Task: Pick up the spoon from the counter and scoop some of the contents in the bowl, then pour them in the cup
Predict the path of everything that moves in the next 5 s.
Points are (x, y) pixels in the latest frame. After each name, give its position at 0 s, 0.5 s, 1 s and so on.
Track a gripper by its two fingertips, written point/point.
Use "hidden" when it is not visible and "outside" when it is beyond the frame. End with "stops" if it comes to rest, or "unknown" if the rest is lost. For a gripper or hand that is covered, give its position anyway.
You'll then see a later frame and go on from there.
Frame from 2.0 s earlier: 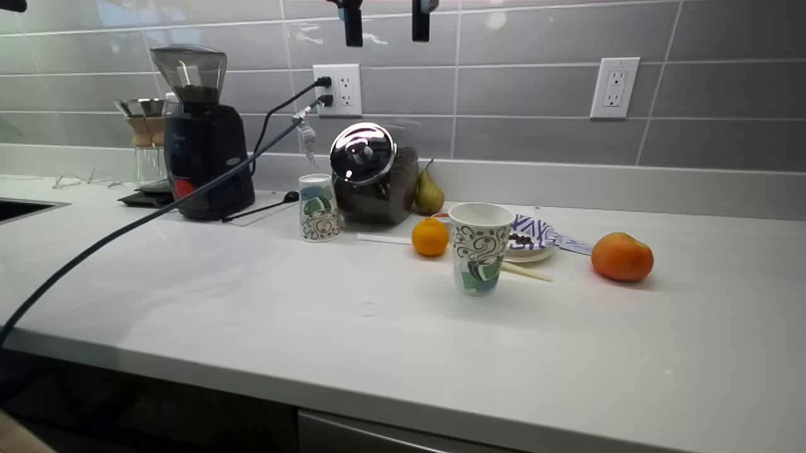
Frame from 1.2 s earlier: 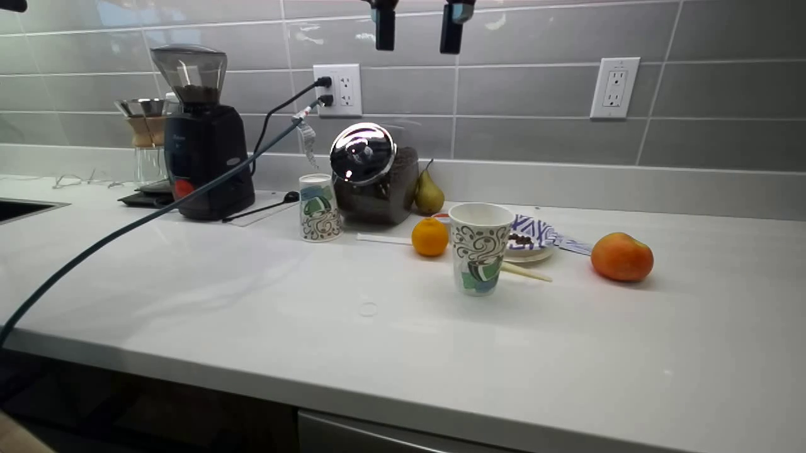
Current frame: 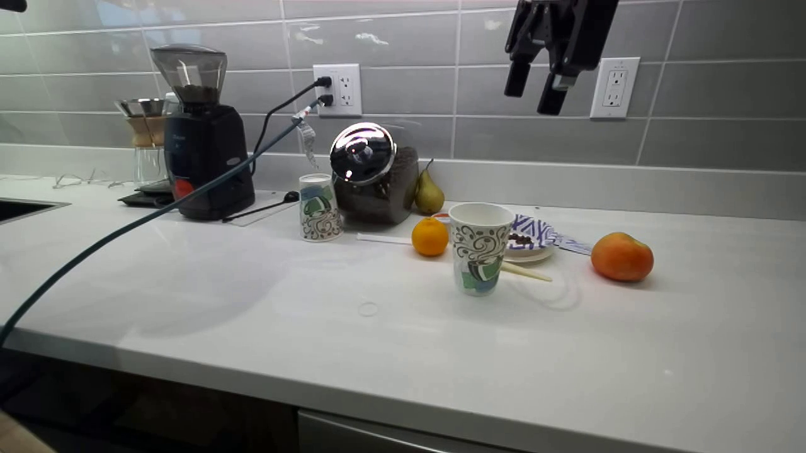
gripper: (549, 114)/(516, 98) (535, 162)/(530, 142) (557, 221)/(557, 195) (560, 245)/(561, 220) (546, 261)/(549, 236) (539, 275)/(544, 255) (526, 277)/(531, 260) (519, 278)/(523, 264) (515, 280)/(520, 266) stops

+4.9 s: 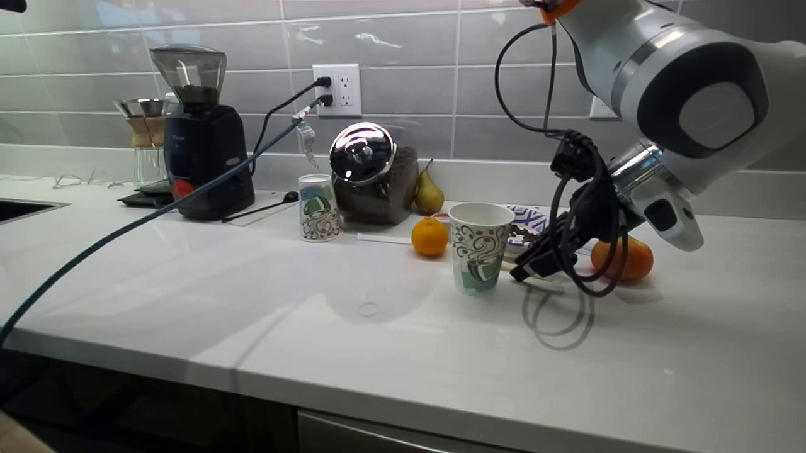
cream plastic spoon: (506, 266) (507, 267) (508, 268) (510, 270) (522, 279) (556, 273) (590, 225) (602, 201) (579, 200) (570, 211) (564, 221)
patterned paper cup: (480, 247) (480, 247) (480, 247) (480, 247) (483, 251) (492, 258) stops
gripper: (515, 280)/(519, 269) (516, 283)/(520, 271) (521, 284)/(525, 274) (524, 279)/(525, 275) (541, 289)/(542, 285) (584, 291)/(586, 287) (629, 236)/(631, 231) (625, 206)/(629, 201) (602, 206)/(605, 201) (592, 213)/(594, 208) (591, 225)/(593, 220)

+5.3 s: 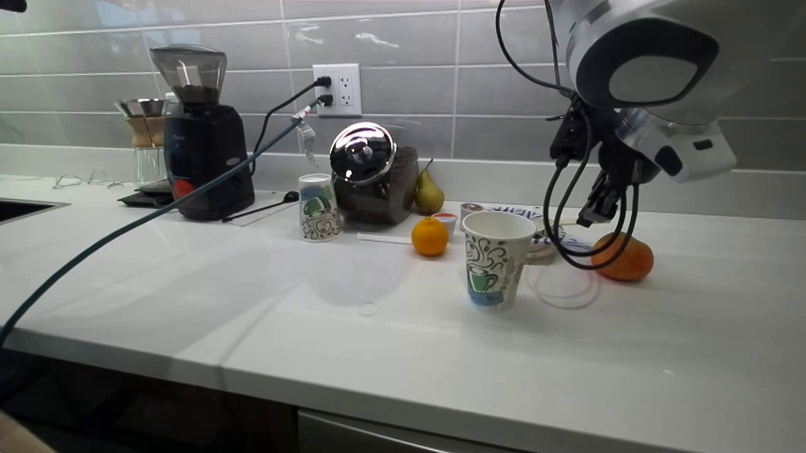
cream plastic spoon: (559, 224) (545, 226) (544, 225) (547, 218) (548, 212) (543, 218) (540, 221) (534, 225) (530, 230) (527, 236) (519, 240)
blue and white paper bowl: (515, 233) (508, 232) (509, 235) (511, 237) (511, 237) (511, 237) (511, 237) (509, 237) (508, 239) (506, 243) (502, 248)
gripper: (583, 226)/(584, 221) (567, 227)/(569, 222) (564, 229)/(565, 224) (571, 216)/(571, 212) (569, 215)/(569, 210) (564, 220)/(564, 215) (560, 222)/(560, 218) (553, 226)/(552, 222) (545, 227)/(544, 223) (550, 234)/(548, 230) (544, 239)/(542, 235)

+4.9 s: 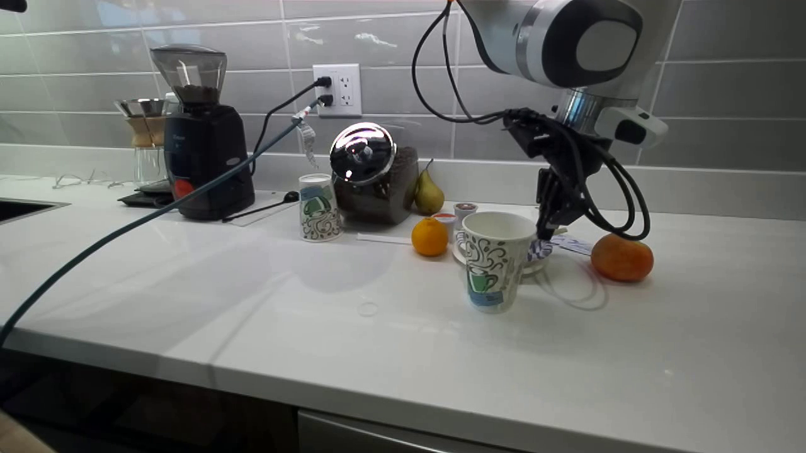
cream plastic spoon: (520, 239) (515, 244) (513, 220) (511, 194) (523, 191) (531, 199) (536, 214) (534, 220) (528, 222) (525, 205) (522, 188)
gripper: (544, 239)/(542, 235) (541, 246)/(539, 242) (540, 235)/(539, 231) (540, 202)/(540, 197) (549, 201)/(549, 196) (565, 204)/(565, 199) (571, 217)/(570, 212) (560, 222)/(558, 216) (565, 217)/(562, 211) (557, 194)/(554, 189) (533, 184)/(530, 178)

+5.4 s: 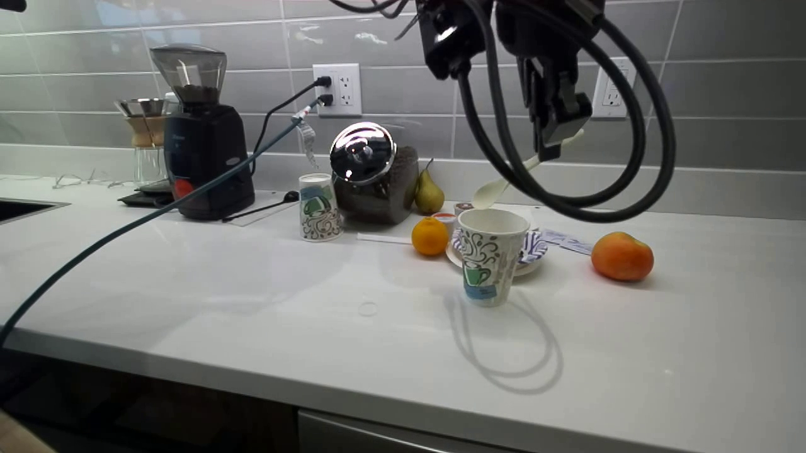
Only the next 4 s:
cream plastic spoon: (519, 175) (563, 134) (586, 151) (644, 181) (627, 227) (606, 263) (592, 287) (591, 296) (591, 296)
gripper: (548, 159)/(544, 152) (608, 120)/(607, 112) (614, 148)/(615, 140) (667, 186)/(672, 179) (657, 235)/(663, 230) (630, 276)/(636, 273) (614, 303)/(621, 297) (686, 278)/(702, 248) (723, 131)/(693, 107)

